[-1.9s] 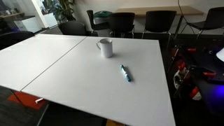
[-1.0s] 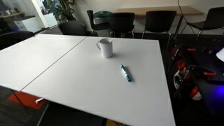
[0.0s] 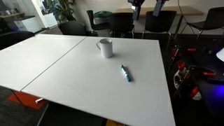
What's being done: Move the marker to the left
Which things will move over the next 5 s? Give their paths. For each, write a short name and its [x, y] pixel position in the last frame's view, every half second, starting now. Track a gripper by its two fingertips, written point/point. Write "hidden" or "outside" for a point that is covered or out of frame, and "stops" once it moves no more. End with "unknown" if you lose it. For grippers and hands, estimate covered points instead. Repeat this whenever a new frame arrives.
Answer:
gripper: [154, 15]/[136, 19] [148, 30]/[131, 34] [142, 37]/[127, 42] [138, 41]/[125, 48] [139, 44]/[126, 50] [137, 53]/[124, 59] [131, 61]/[118, 66] [131, 65]/[118, 70] [131, 67]/[118, 71] [131, 68]/[117, 72] [129, 69]/[117, 73]

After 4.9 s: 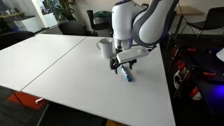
teal and white marker: [125, 73] [125, 73] [120, 70] [115, 66] [105, 58] [95, 57] [90, 62] [90, 64] [92, 66] [93, 70] [93, 70]
gripper: [130, 69]/[117, 73] [126, 71]/[119, 74] [123, 72]/[121, 73] [117, 66]/[114, 67] [106, 57]/[103, 57] [96, 55]/[93, 56] [89, 61]/[86, 62] [91, 63]/[88, 65] [90, 64]/[88, 66] [91, 63]/[87, 69] [93, 60]/[85, 70]

